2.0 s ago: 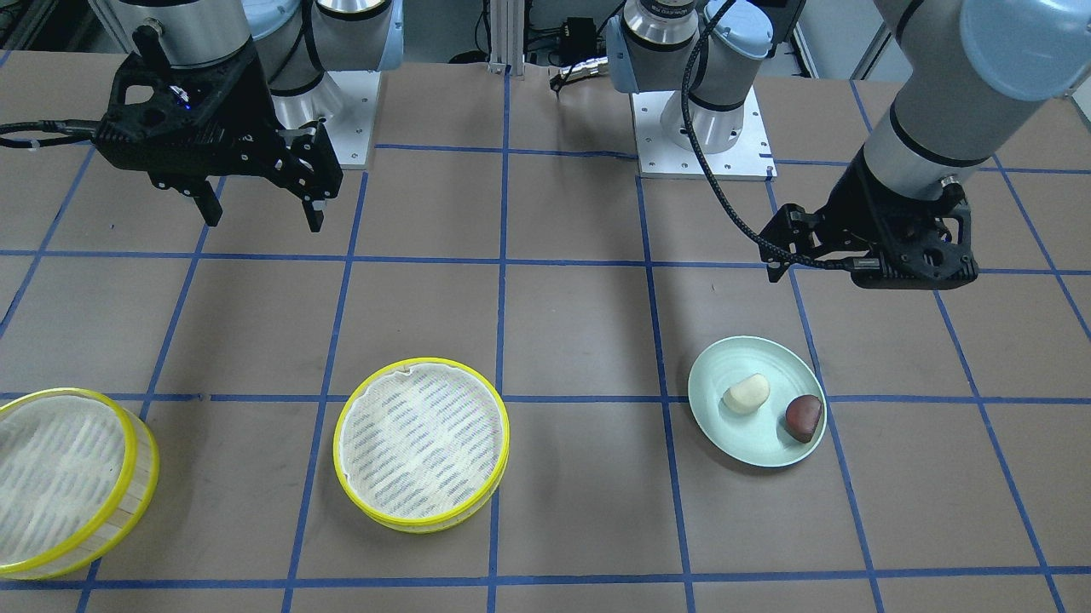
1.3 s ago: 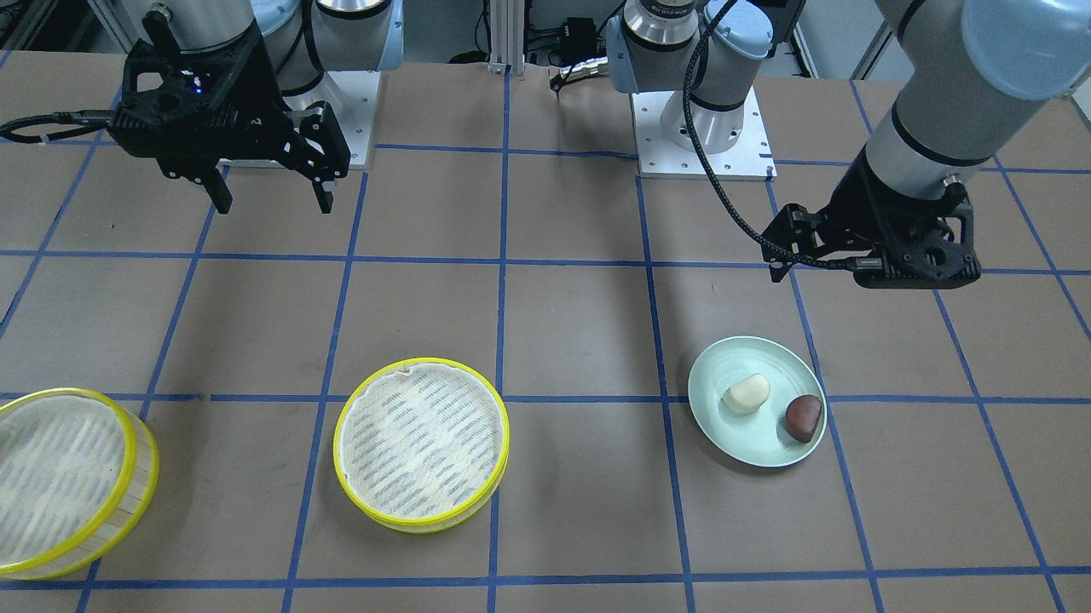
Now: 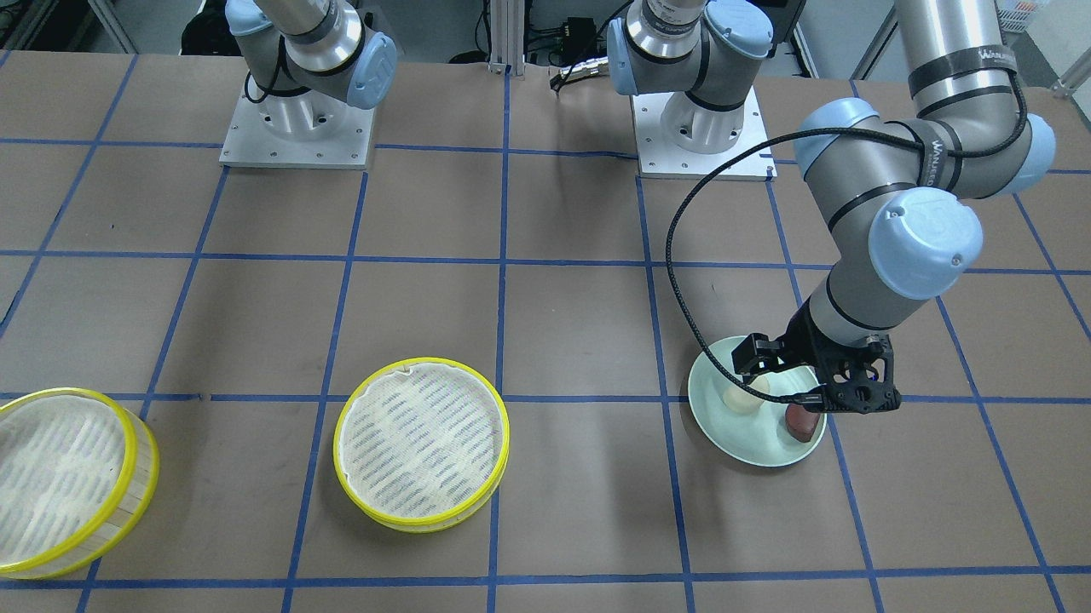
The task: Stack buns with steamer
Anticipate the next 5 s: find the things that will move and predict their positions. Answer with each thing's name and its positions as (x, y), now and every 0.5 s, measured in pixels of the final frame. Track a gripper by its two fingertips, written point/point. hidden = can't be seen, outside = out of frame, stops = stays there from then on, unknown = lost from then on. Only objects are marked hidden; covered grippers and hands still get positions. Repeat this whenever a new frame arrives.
white bun: (745, 393) (745, 393) (745, 393) (745, 393) hidden hidden (620, 456) hidden hidden hidden (471, 465)
yellow-rimmed steamer tray: (58, 482) (58, 482) (58, 482) (58, 482) (58, 482) (54, 475) (52, 460) (53, 437) (78, 426) (114, 420) (189, 424)
robot's left gripper: (816, 376)/(748, 378) (794, 402)/(732, 396) (766, 401)/(727, 394) (745, 402)/(739, 400) (771, 430)/(764, 429) (668, 452)/(663, 452) (526, 452)/(521, 453) (483, 456)/(478, 458) (480, 448)/(454, 460) (547, 449)/(482, 463) (742, 460)/(671, 463)
robot's right gripper: outside outside outside outside outside outside outside outside outside outside (106, 420)/(97, 419)

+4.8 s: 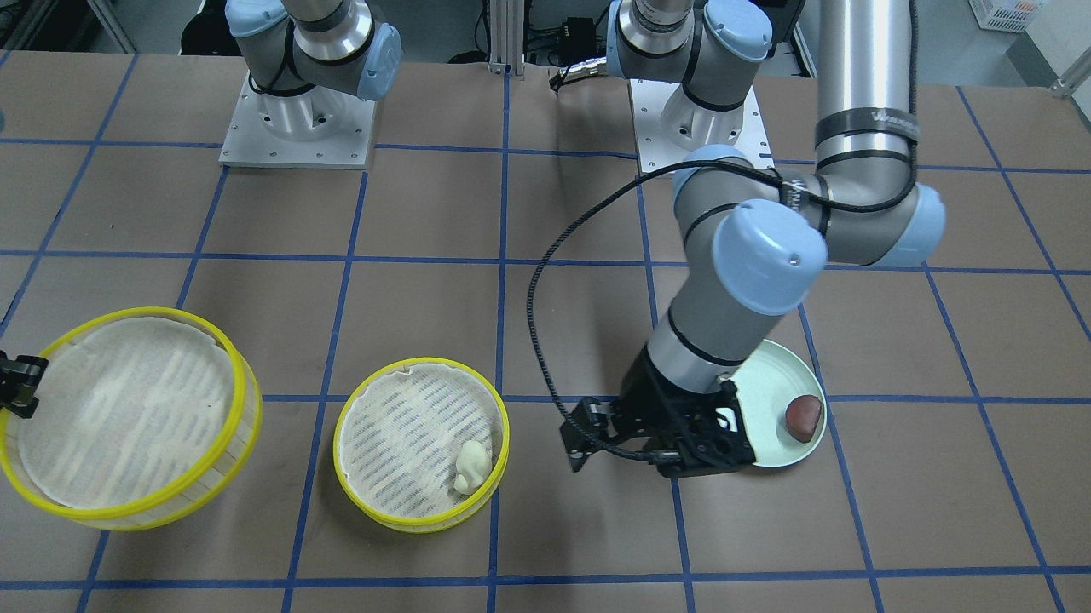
brown bun: (803, 417) (803, 417) (803, 417) (803, 417) (803, 417) (805, 419) (813, 430) (827, 446) (686, 443) (560, 427) (455, 416)
yellow-rimmed steamer tray: (131, 417) (247, 430) (360, 443) (398, 443) (406, 437) (411, 432) stops
robot's left gripper: (642, 459)/(573, 466) (807, 448)/(735, 446) (850, 417)/(785, 400) (842, 414)/(783, 394) (821, 419)/(779, 406) (804, 417)/(798, 415) (832, 430)/(826, 429) (826, 434)/(821, 434) (697, 432)/(692, 433) (534, 421)/(529, 422) (454, 405)/(448, 406)
robot's right gripper: (31, 412)/(23, 411) (193, 422)/(185, 421) (284, 422)/(277, 421) (318, 420)/(312, 418) (334, 412)/(327, 410) (332, 408)/(326, 406) (341, 405)/(325, 400) (353, 411)/(301, 397) (317, 353)/(239, 337) (304, 260)/(221, 245) (306, 241)/(219, 231)

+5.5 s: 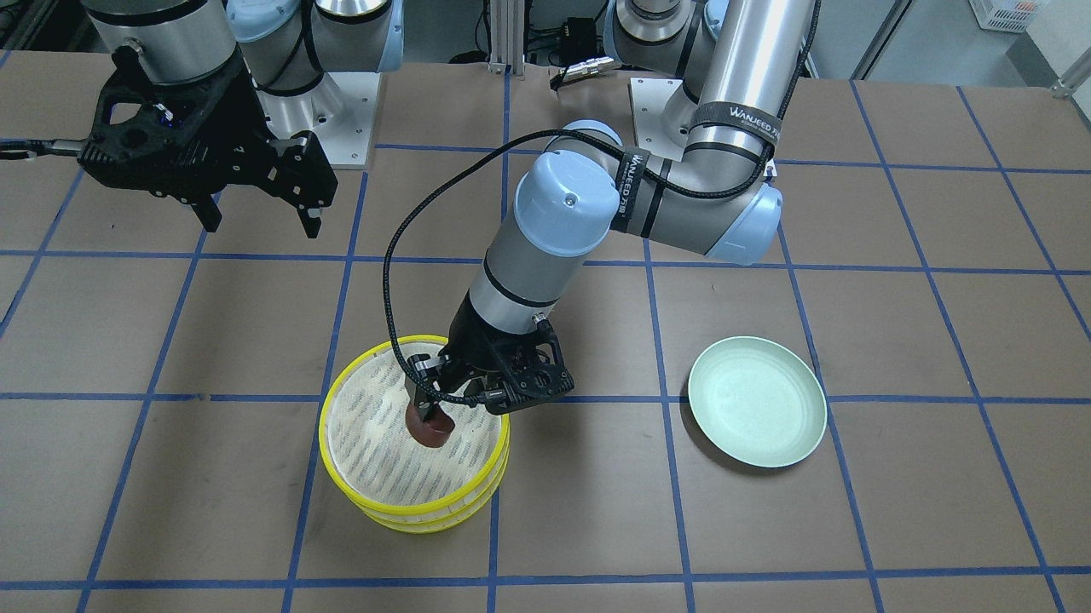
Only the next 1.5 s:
brown bun: (428, 424) (417, 433) (413, 436) (409, 437)
robot's left gripper: (464, 404)/(423, 415) (486, 397)/(419, 415) (608, 401)/(536, 418) (784, 369)/(708, 382)

